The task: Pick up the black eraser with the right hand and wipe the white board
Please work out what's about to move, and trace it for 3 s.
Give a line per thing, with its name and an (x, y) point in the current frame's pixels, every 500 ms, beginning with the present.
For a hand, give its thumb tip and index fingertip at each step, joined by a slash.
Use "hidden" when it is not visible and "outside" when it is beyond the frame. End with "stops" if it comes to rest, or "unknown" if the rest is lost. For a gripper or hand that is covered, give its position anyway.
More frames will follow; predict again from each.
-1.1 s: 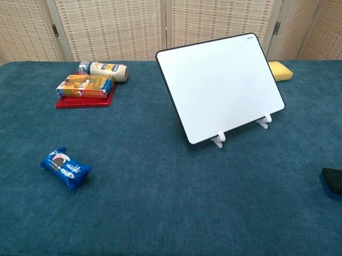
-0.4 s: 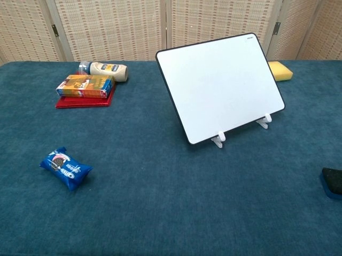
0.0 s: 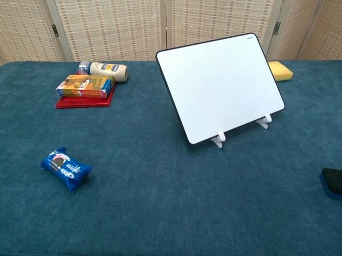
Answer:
black eraser with blue base: (336, 183) (336, 183) (333, 181) (313, 120) (264, 82) (236, 77) (231, 77)
right robot hand: outside outside (341, 198)/(341, 167) (318, 136)/(314, 106) (266, 97)/(265, 69) (237, 92)/(237, 66) (236, 84)/(235, 32)

